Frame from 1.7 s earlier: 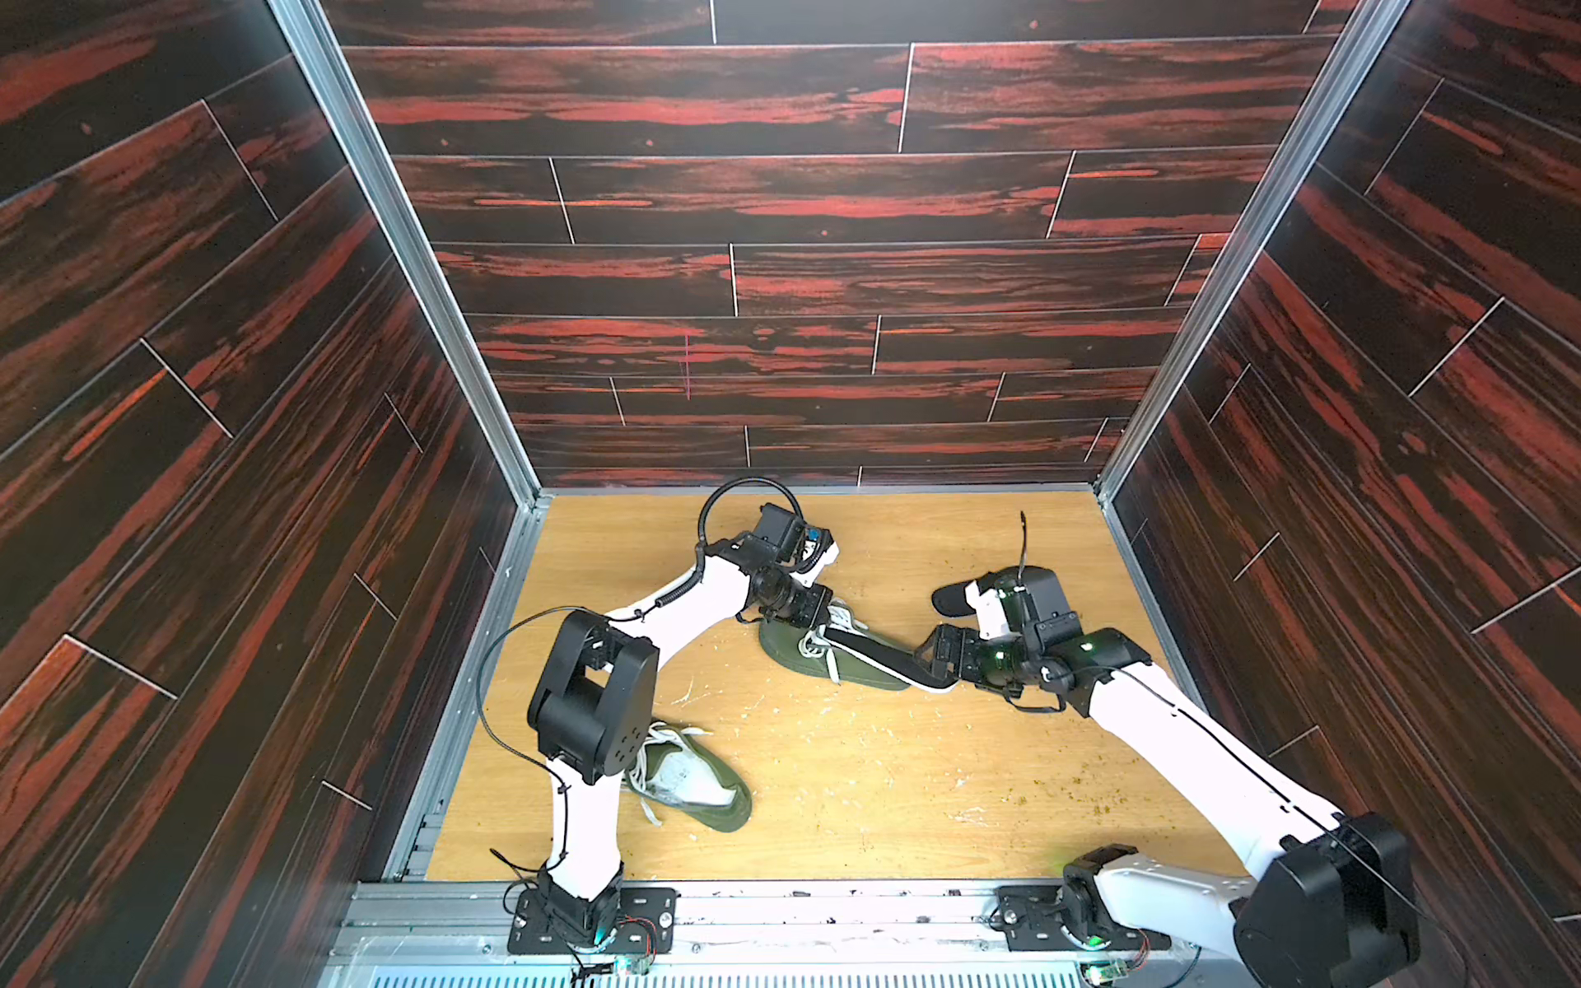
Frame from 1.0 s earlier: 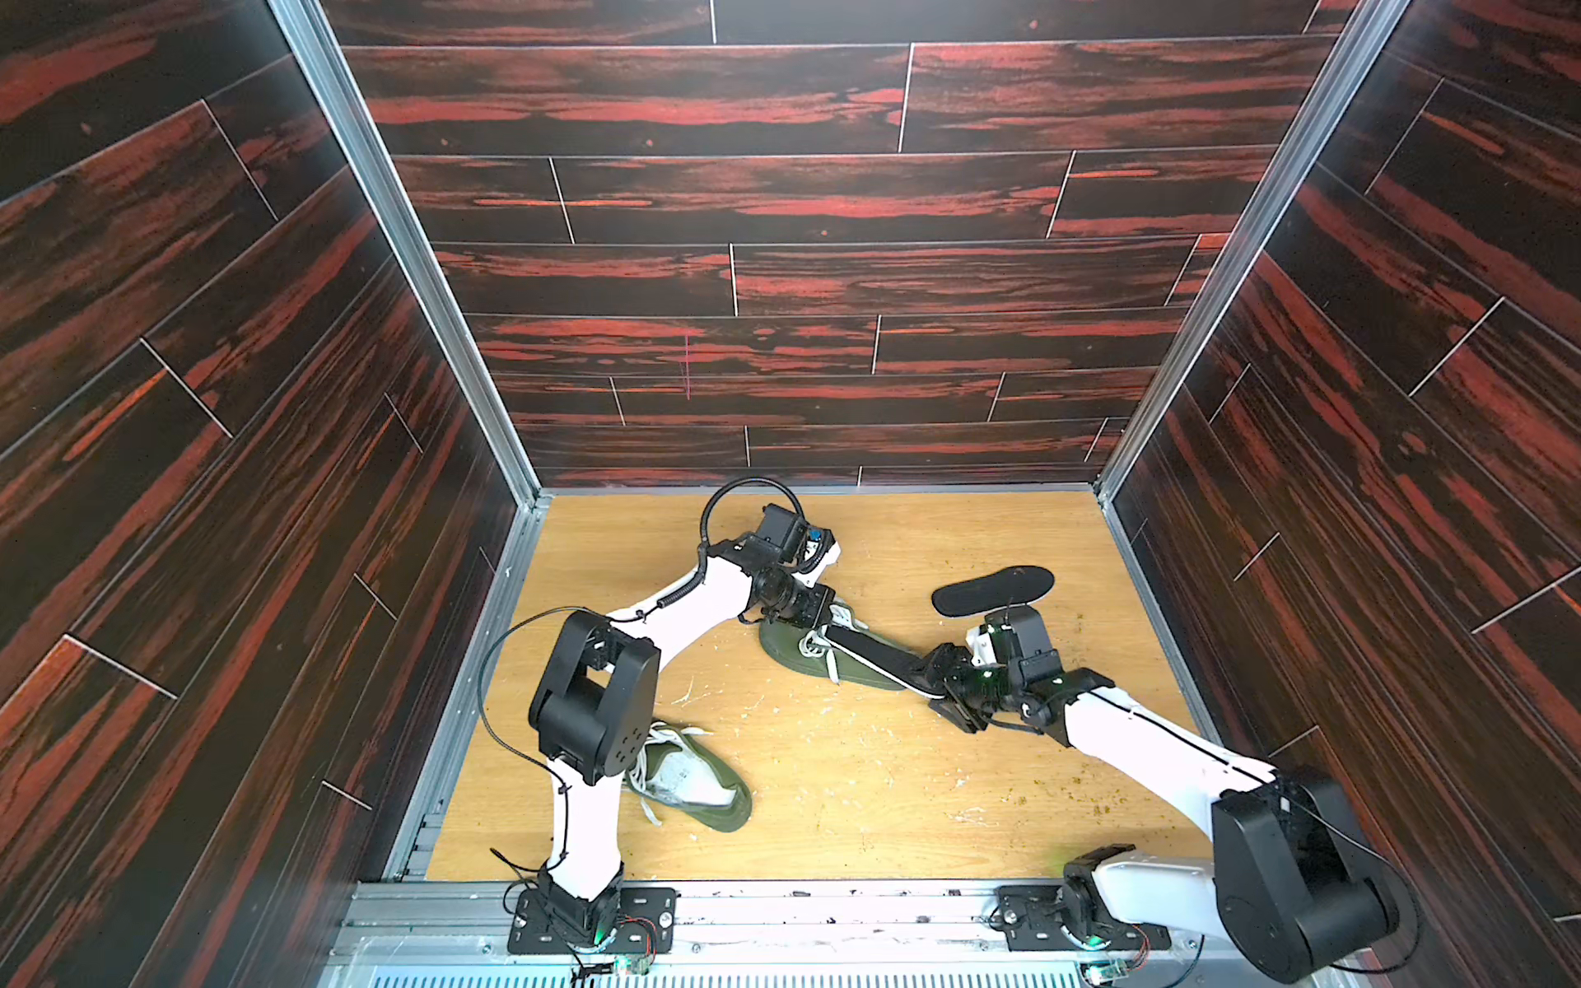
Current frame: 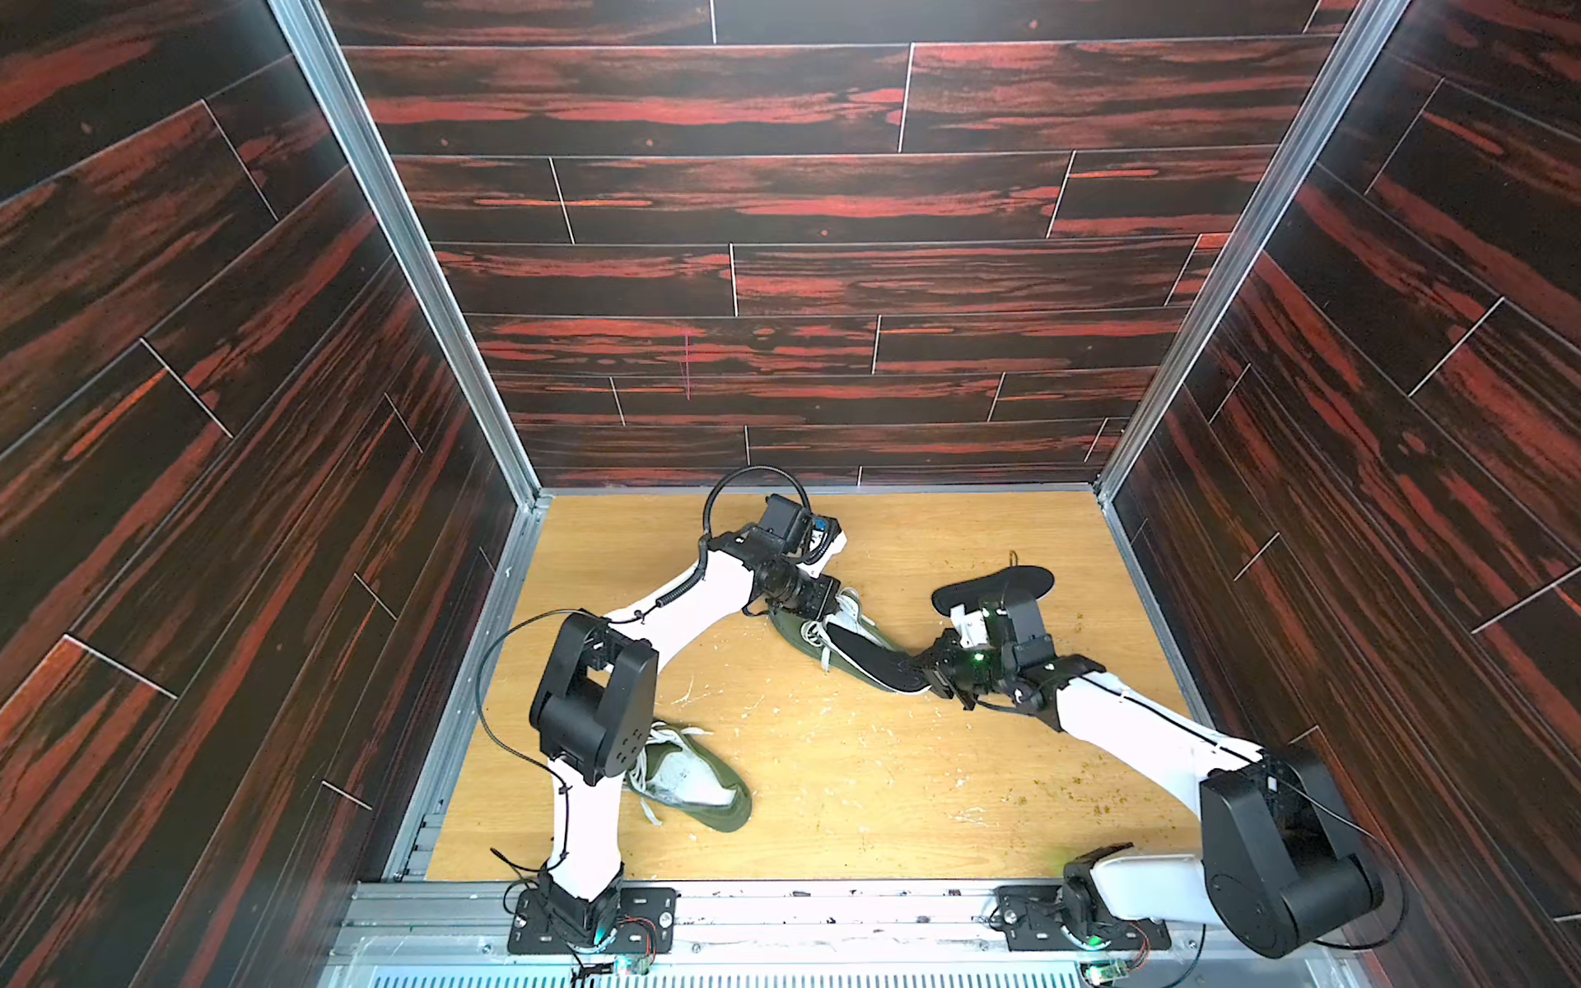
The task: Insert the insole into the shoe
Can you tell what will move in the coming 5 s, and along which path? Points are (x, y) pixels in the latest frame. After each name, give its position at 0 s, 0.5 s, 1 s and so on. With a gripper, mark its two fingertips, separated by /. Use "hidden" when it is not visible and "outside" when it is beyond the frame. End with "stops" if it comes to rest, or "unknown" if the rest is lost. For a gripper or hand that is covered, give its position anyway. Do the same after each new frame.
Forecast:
black insole: (877, 655) (870, 662) (866, 664) (857, 659) (851, 652) (848, 648) (851, 635) (856, 622) (871, 614) (876, 627) (875, 645)
robot's right gripper: (900, 667)/(902, 669) (894, 672)/(897, 672) (896, 678)/(899, 677) (879, 657)/(881, 656) (892, 644)/(894, 643) (871, 643)/(873, 642) (881, 629)/(883, 628) (859, 609)/(860, 609) (895, 599)/(897, 600) (898, 615)/(908, 619) (896, 647)/(898, 648)

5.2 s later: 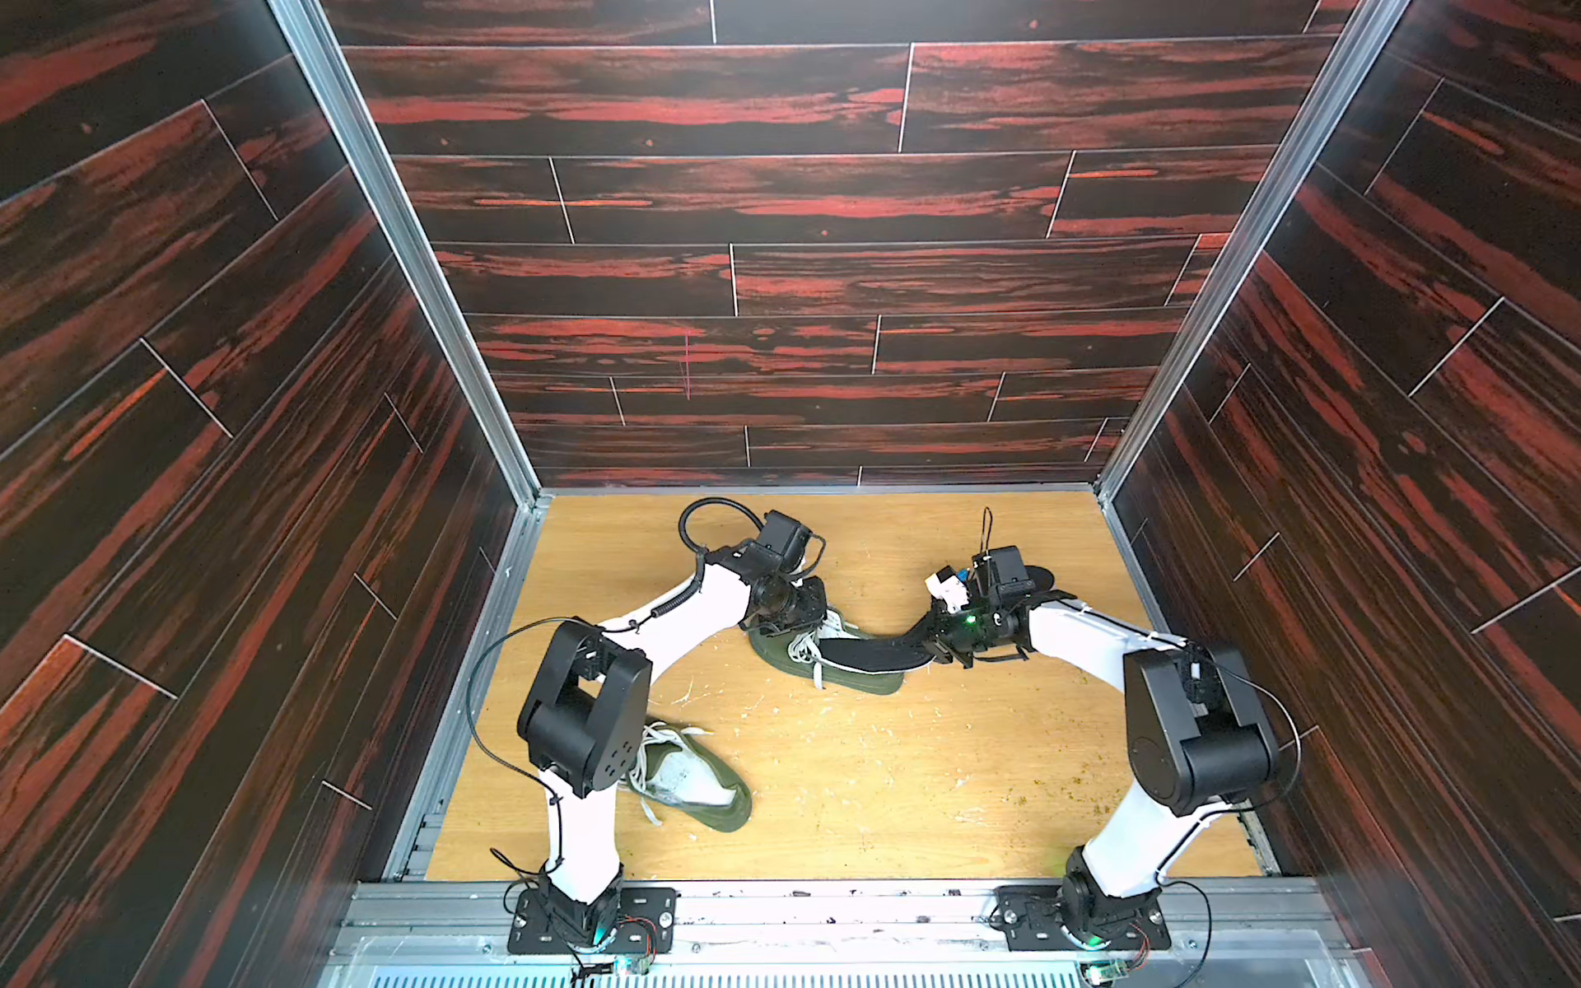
green sneaker with white laces: (823, 652) (820, 652) (811, 653) (802, 654) (792, 655) (787, 656) (785, 658) (794, 648) (805, 644) (818, 643) (828, 643)
black insole: (874, 652) (862, 650) (851, 652) (839, 654) (829, 655) (821, 655) (808, 645) (820, 632) (830, 629) (838, 631) (845, 633)
robot's left gripper: (822, 623)/(822, 623) (820, 624)/(820, 624) (808, 625)/(808, 625) (798, 622)/(798, 622) (783, 631)/(783, 631) (779, 631)/(779, 631) (775, 630)/(775, 630) (780, 625)/(780, 625) (797, 616)/(797, 616) (814, 612)/(814, 612) (824, 608)/(824, 608)
robot's right gripper: (895, 645)/(897, 646) (874, 639)/(875, 640) (858, 637)/(860, 637) (858, 654)/(860, 655) (850, 657)/(852, 658) (830, 653)/(832, 653) (815, 639)/(818, 640) (831, 652)/(860, 650) (850, 643)/(877, 614) (845, 666)/(864, 611) (856, 653)/(873, 601)

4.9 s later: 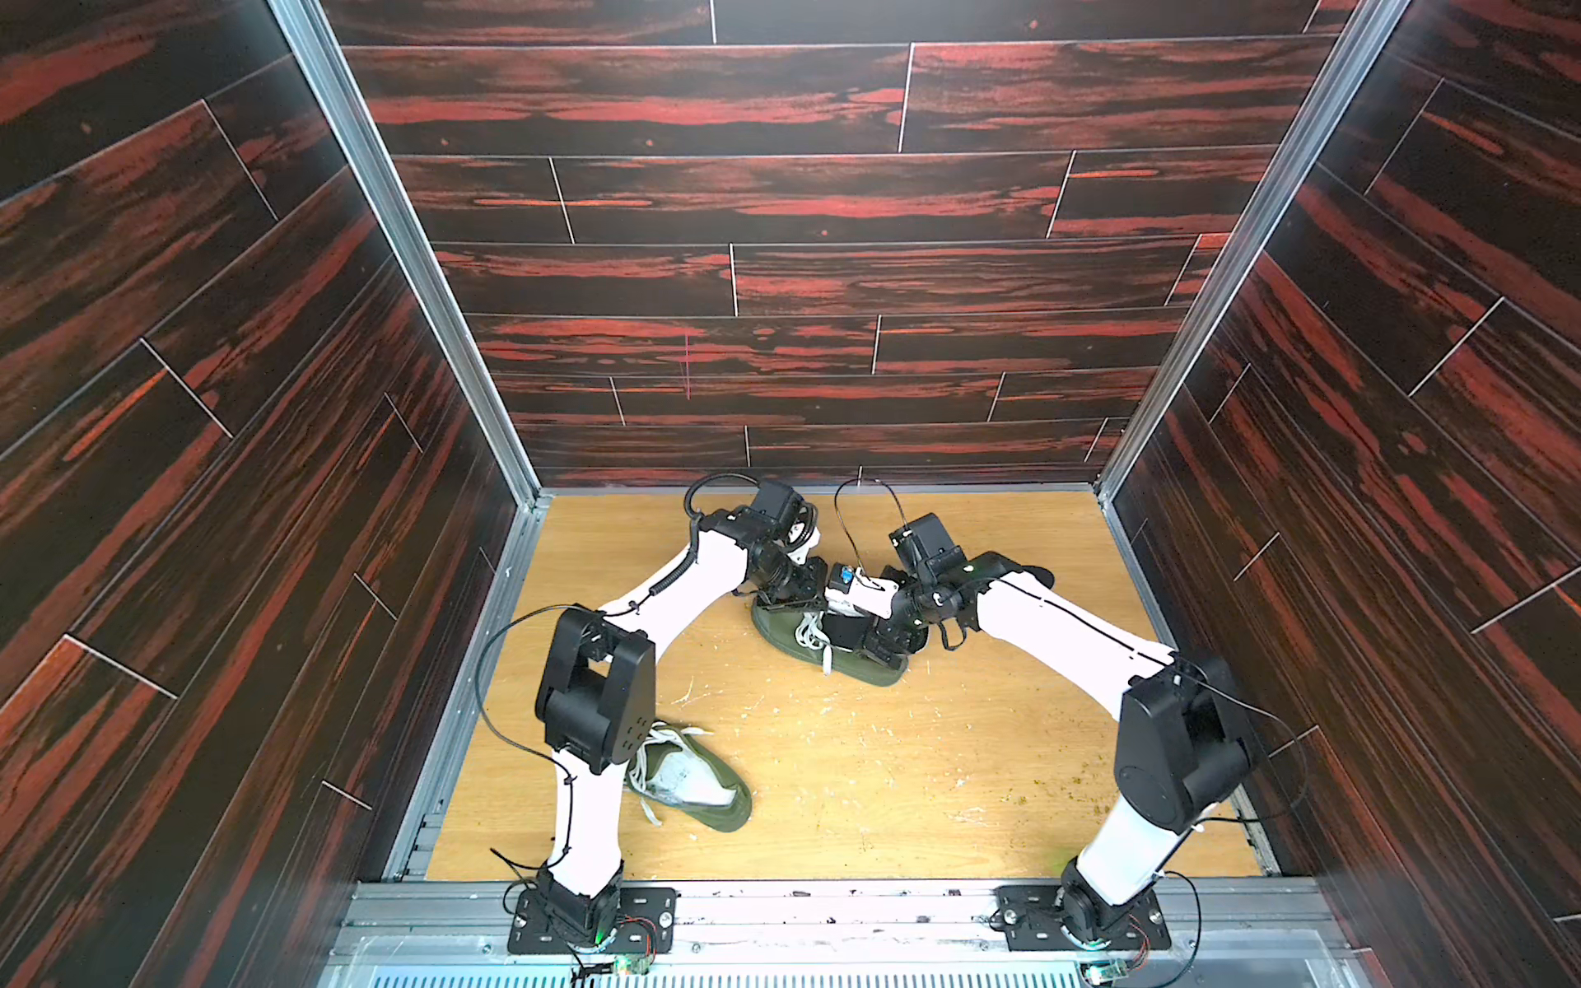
green sneaker with white laces: (827, 642) (830, 645) (830, 645) (830, 643) (831, 643) (827, 647) (814, 652) (801, 657) (795, 653) (786, 649) (775, 646)
black insole: (845, 632) (845, 635) (845, 635) (843, 633) (842, 633) (837, 638) (824, 645) (811, 652) (805, 652) (795, 650) (784, 648)
robot's left gripper: (824, 606)/(824, 606) (825, 608)/(825, 608) (824, 604)/(824, 604) (824, 600)/(824, 600) (823, 600)/(823, 600) (814, 601)/(814, 601) (808, 601)/(808, 601) (784, 611)/(784, 611) stops
robot's right gripper: (855, 655)/(872, 602) (853, 660)/(869, 613) (858, 669)/(875, 624) (859, 668)/(874, 630) (858, 658)/(871, 629) (858, 658)/(869, 641) (845, 661)/(856, 650) (828, 674)/(833, 670) (818, 683)/(819, 682) (805, 671)/(806, 671) (787, 663)/(788, 663)

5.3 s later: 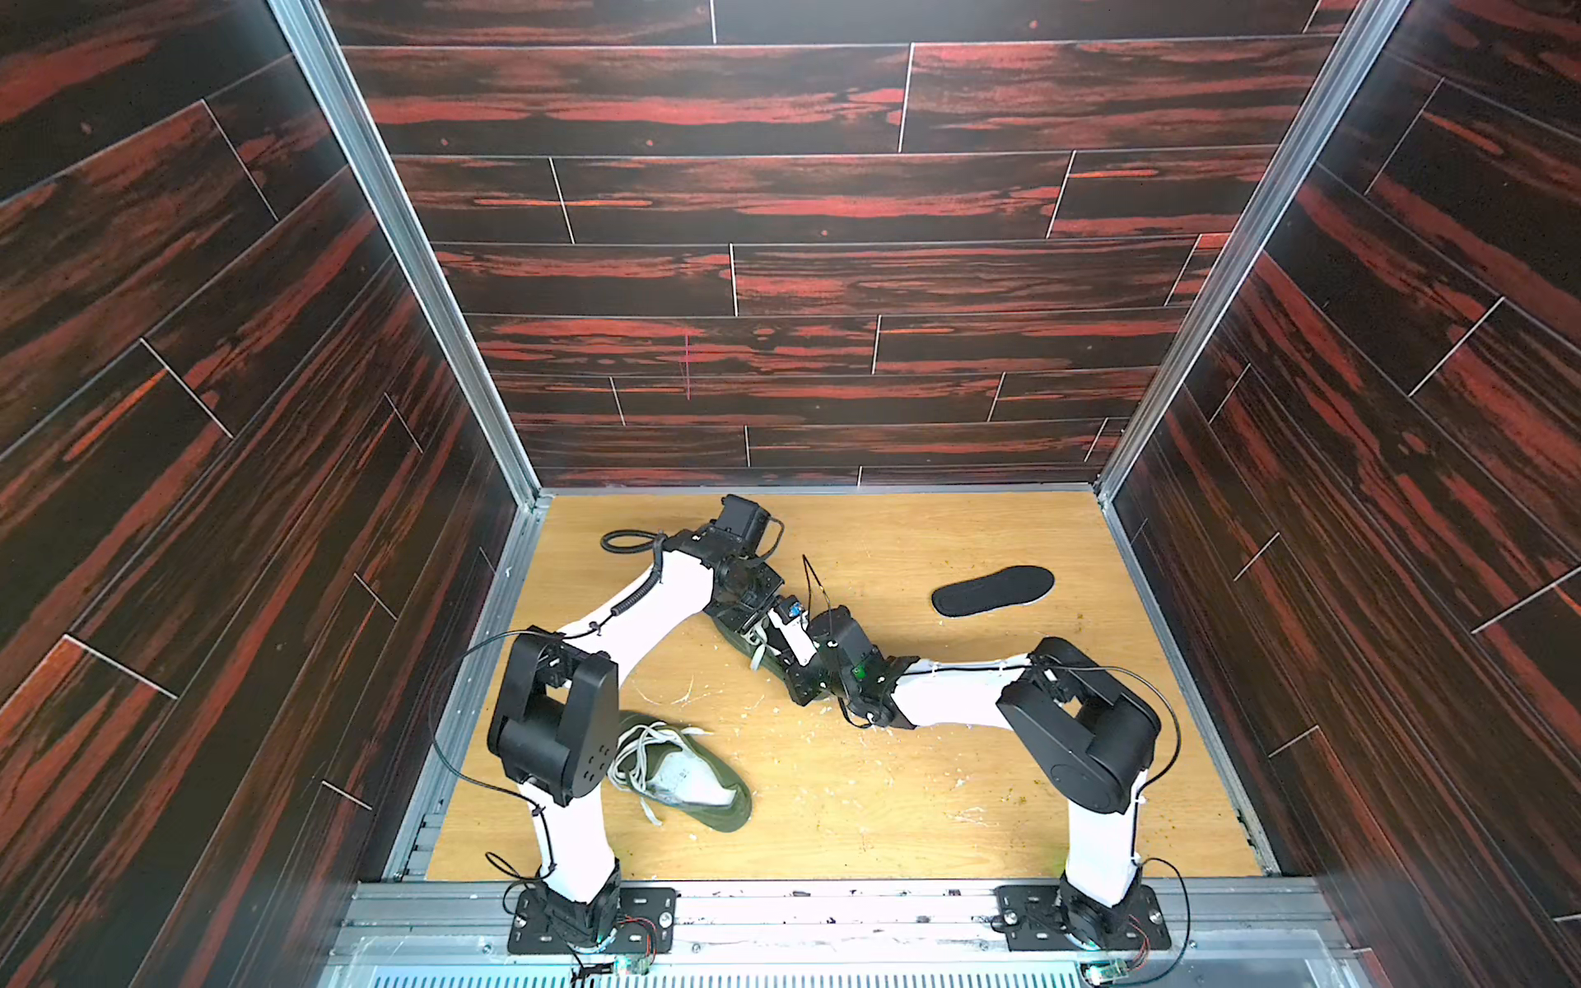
robot's right gripper: (778, 659)/(779, 658) (771, 652)/(772, 651) (770, 650)/(771, 649) (756, 648)/(760, 643) (766, 681)/(786, 658) (824, 668)/(846, 668) (821, 659)/(842, 677) (817, 659)/(832, 680) (833, 649)/(837, 656) (820, 638)/(823, 639) (822, 648)/(823, 648)

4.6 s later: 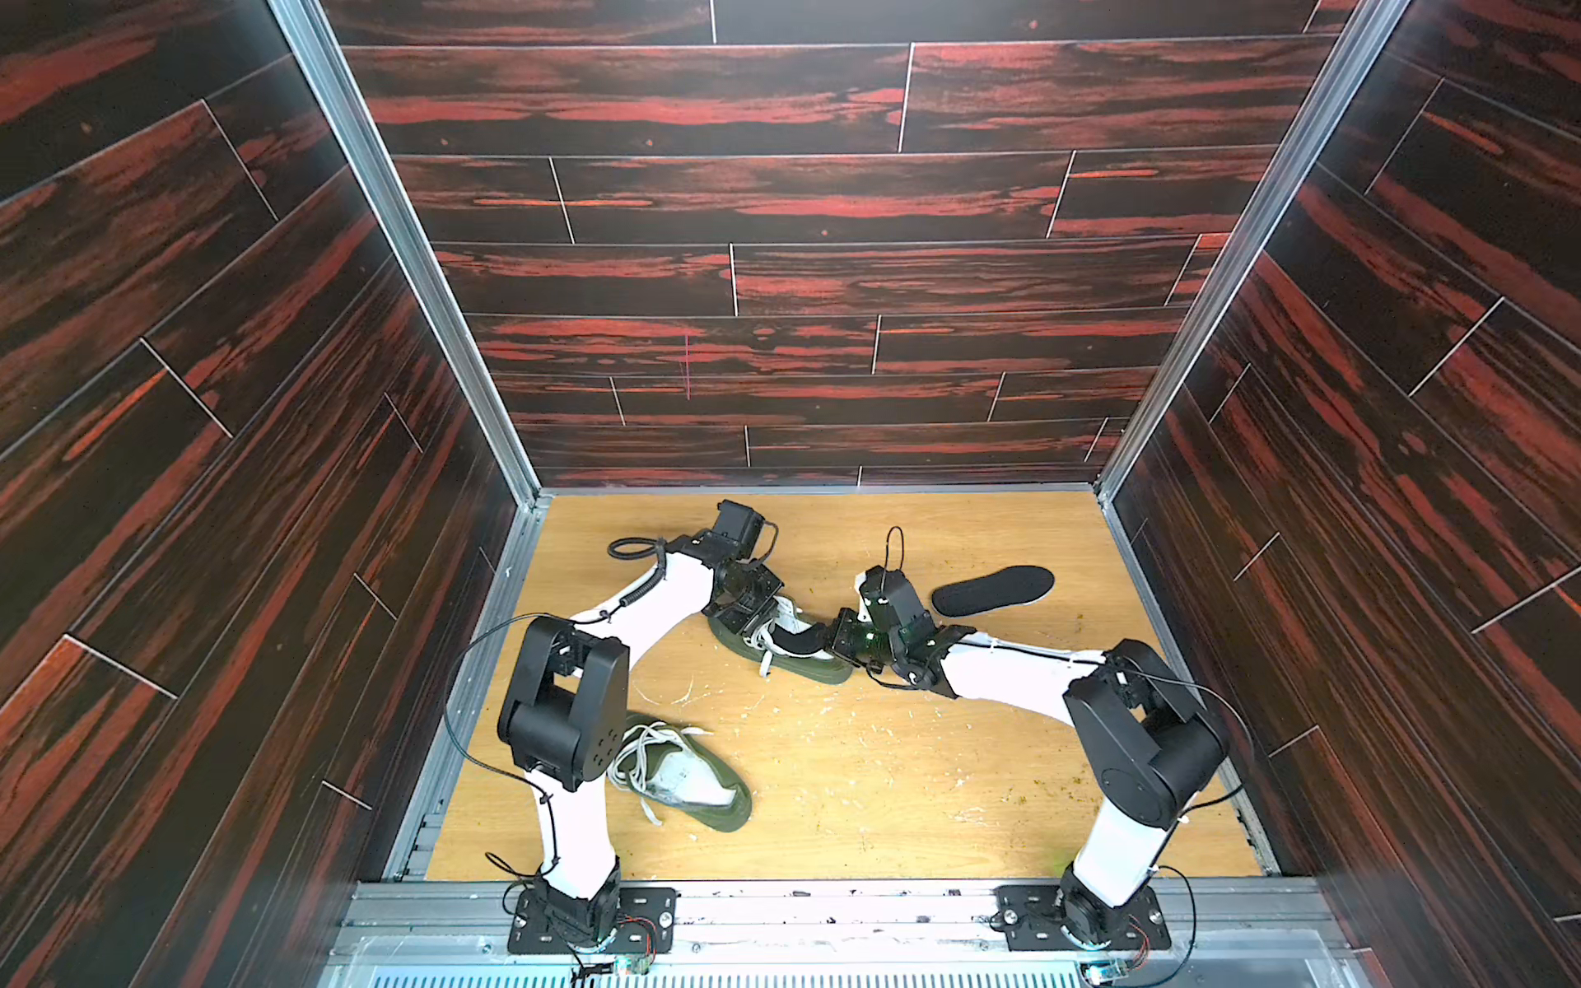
robot's right gripper: (817, 637)/(820, 638) (825, 653)/(827, 654) (827, 650)/(828, 650) (818, 632)/(819, 632) (825, 643)/(826, 643) (817, 628)/(818, 627) (834, 642)/(835, 641) (819, 621)/(820, 620) (823, 604)/(824, 603) (800, 601)/(801, 601) (830, 623)/(831, 623)

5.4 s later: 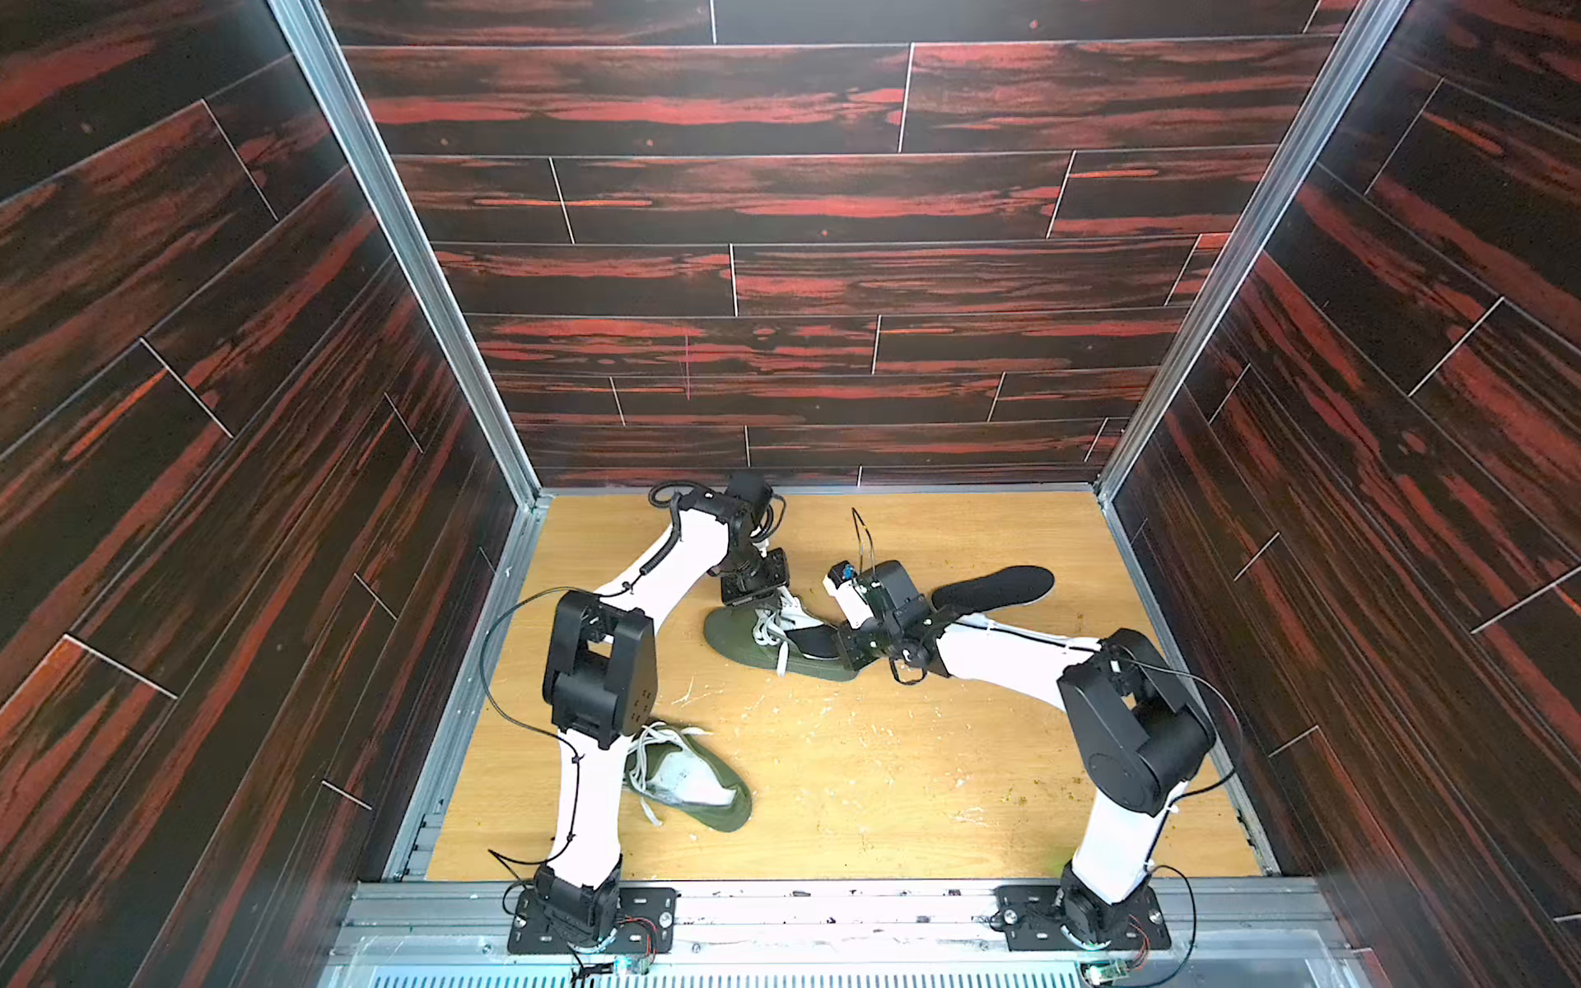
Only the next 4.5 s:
robot's right gripper: (836, 640)/(836, 639) (828, 649)/(829, 648) (831, 671)/(852, 659) (845, 642)/(877, 632) (843, 654)/(873, 645) (855, 626)/(884, 620) (856, 624)/(886, 619) (845, 640)/(875, 634) (867, 624)/(898, 616) (842, 631)/(871, 626)

